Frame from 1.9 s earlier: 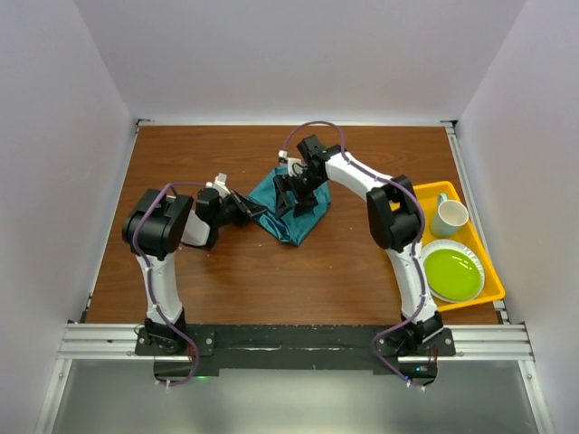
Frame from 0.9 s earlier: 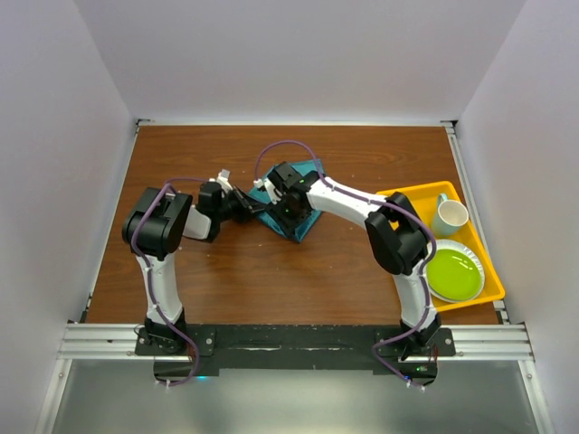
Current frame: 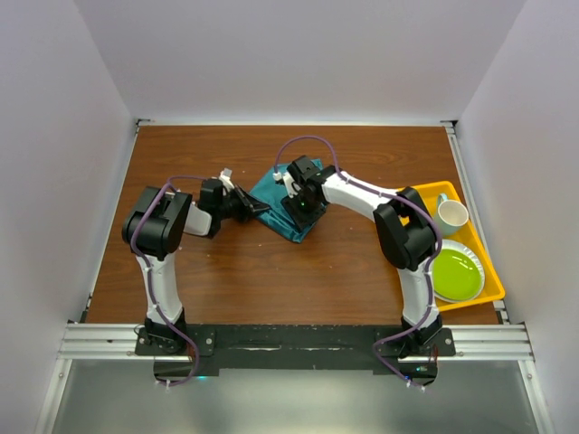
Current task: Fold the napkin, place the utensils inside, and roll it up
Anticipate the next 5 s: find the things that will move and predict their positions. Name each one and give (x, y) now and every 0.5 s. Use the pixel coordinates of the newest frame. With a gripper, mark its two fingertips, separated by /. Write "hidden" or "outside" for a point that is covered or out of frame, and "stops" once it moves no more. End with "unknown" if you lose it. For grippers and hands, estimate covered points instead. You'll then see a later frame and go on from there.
robot's left gripper: (268, 207)/(268, 207) (269, 207)/(269, 207) (269, 207)/(269, 207) (270, 205)/(270, 205) (239, 191)/(249, 181) (250, 228)/(257, 216) (257, 231)/(263, 219) (258, 226)/(264, 215) (262, 223)/(267, 213) (265, 222)/(265, 220) (267, 220)/(268, 218)
robot's right gripper: (299, 230)/(309, 223) (265, 225)/(281, 208) (268, 231)/(282, 217) (276, 224)/(277, 223) (274, 224)/(275, 223) (271, 229)/(272, 229) (273, 232)/(273, 232) (273, 231)/(273, 231) (273, 230)/(273, 230) (273, 230)/(273, 230) (274, 222)/(282, 224)

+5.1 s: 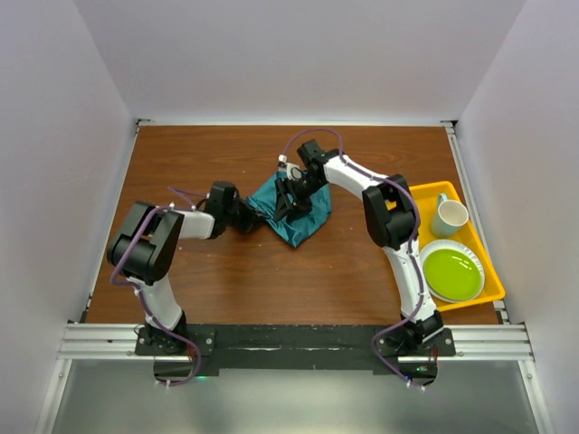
robot's left gripper: (267, 220)/(268, 218) (266, 222)/(267, 220) (265, 224)/(267, 222) (265, 224)/(267, 223) (265, 226)/(267, 224) (247, 229)/(256, 221) (255, 221)/(260, 217) (269, 218)/(269, 218) stops
robot's right gripper: (275, 220)/(287, 222) (263, 242)/(278, 225) (262, 234)/(273, 219) (266, 236)/(276, 223) (271, 230)/(272, 229) (270, 231)/(271, 230) (271, 230)/(271, 230) (279, 230)/(279, 231) (280, 227)/(285, 231) (296, 230)/(308, 230) (293, 240)/(306, 232)

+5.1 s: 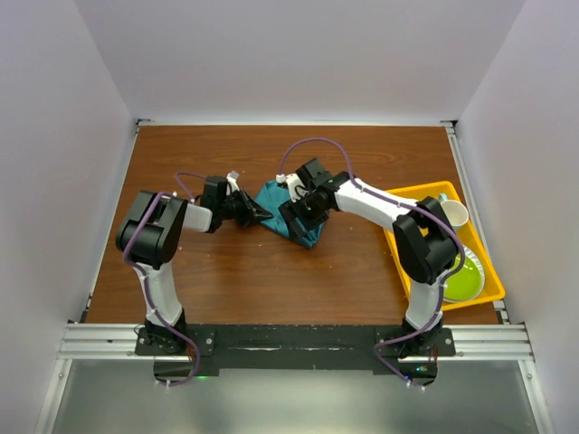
robot's left gripper: (271, 215)/(271, 215) (271, 215)/(271, 215) (270, 216)/(270, 216) (270, 216)/(270, 216) (270, 216)/(270, 216) (269, 216)/(269, 216) (246, 204)/(252, 200) (251, 233)/(262, 220) (263, 229)/(271, 216) (267, 224)/(268, 222) (267, 224)/(268, 222)
robot's right gripper: (292, 239)/(307, 229) (295, 238)/(307, 229) (302, 243)/(309, 238) (297, 240)/(312, 230) (274, 235)/(287, 219) (281, 233)/(282, 232) (274, 232)/(274, 232) (275, 236)/(275, 236) (275, 234)/(275, 234) (275, 233)/(275, 234) (279, 229)/(288, 230)

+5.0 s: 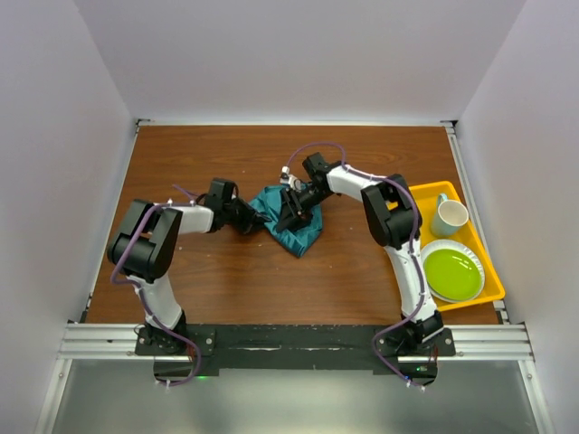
robot's left gripper: (267, 224)/(268, 222) (265, 224)/(267, 222) (266, 224)/(267, 222) (266, 224)/(267, 222) (251, 224)/(263, 212) (246, 213)/(256, 206) (265, 194)/(266, 192) (271, 199)/(271, 199) stops
robot's right gripper: (277, 231)/(284, 233) (270, 241)/(285, 226) (267, 236)/(280, 217) (271, 233)/(276, 226) (271, 228)/(273, 226) (268, 225)/(270, 225) (276, 223)/(277, 224) (275, 220)/(279, 225) (291, 221)/(309, 217) (295, 236)/(308, 226) (305, 230)/(310, 227)

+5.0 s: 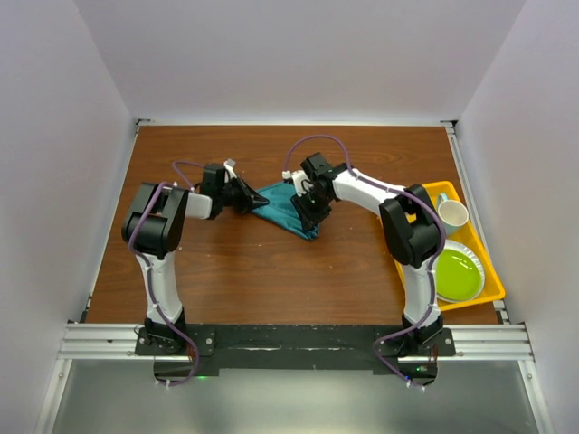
teal cloth napkin: (289, 207) (289, 207) (285, 208) (281, 210) (279, 213) (277, 220) (276, 223) (275, 224) (275, 229) (273, 233) (272, 234)
robot's left gripper: (267, 202)/(267, 202) (267, 202)/(267, 202) (267, 204)/(267, 204) (264, 204)/(265, 203) (237, 184)/(248, 177) (242, 221)/(256, 208) (251, 209)/(255, 206) (254, 208)/(254, 208) (254, 214)/(254, 214) stops
robot's right gripper: (305, 230)/(310, 227) (295, 230)/(312, 215) (279, 233)/(291, 213) (281, 220)/(285, 216) (271, 226)/(273, 225) (263, 231)/(265, 231) (262, 231)/(264, 232) (260, 228)/(273, 228) (248, 243)/(266, 225) (259, 237)/(272, 223) (255, 243)/(270, 226)

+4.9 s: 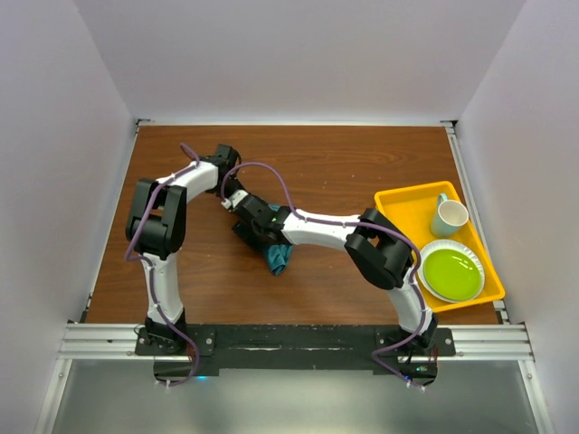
teal cloth napkin: (272, 234) (271, 235) (272, 228) (269, 226) (271, 227) (273, 222) (272, 221) (271, 222) (271, 222) (271, 227) (272, 227)
robot's left gripper: (254, 217)/(254, 217) (254, 217)/(254, 217) (245, 215)/(257, 207) (238, 197)/(251, 191) (257, 207)/(257, 207) (255, 213)/(255, 213) (255, 212)/(255, 212) (254, 205)/(254, 205) (247, 191)/(251, 190) (231, 208)/(237, 204) (226, 217)/(233, 213)
robot's right gripper: (256, 242)/(271, 225) (256, 239)/(264, 232) (260, 229)/(261, 228) (258, 232)/(259, 232) (262, 231)/(264, 232) (268, 229)/(280, 229) (295, 237)/(308, 234) (302, 242)/(307, 240) (298, 233)/(317, 223) (267, 241)/(279, 221) (272, 236)/(280, 220)

